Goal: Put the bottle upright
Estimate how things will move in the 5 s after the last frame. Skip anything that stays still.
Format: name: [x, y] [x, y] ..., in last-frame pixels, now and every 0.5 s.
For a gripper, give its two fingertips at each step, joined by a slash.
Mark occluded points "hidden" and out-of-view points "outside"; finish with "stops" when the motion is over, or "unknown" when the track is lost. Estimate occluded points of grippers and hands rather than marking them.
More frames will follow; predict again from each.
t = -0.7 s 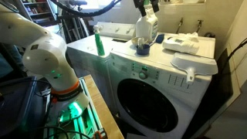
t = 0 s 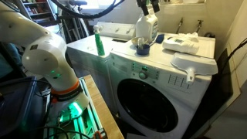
gripper: [158, 12]/[148, 16] [176, 10]/[170, 11] [186, 15]/[185, 14] [185, 16]/[185, 15] [181, 34]/[183, 30] [177, 40]/[181, 37] [190, 42]/[196, 37] [191, 49]/[198, 44] [191, 52]/[198, 48] [190, 54]/[196, 49] [189, 54]/[194, 50]

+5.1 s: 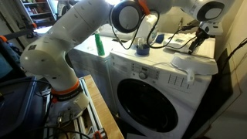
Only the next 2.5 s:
white plastic bottle with label: [181, 45] [182, 42] [182, 39] [186, 34] [188, 31] [190, 29]
gripper: [190, 55]/[194, 51] [191, 54]/[195, 50] [197, 39]/[199, 35] [197, 27]/[197, 23] [198, 21]/[197, 19] [204, 17]/[201, 15]

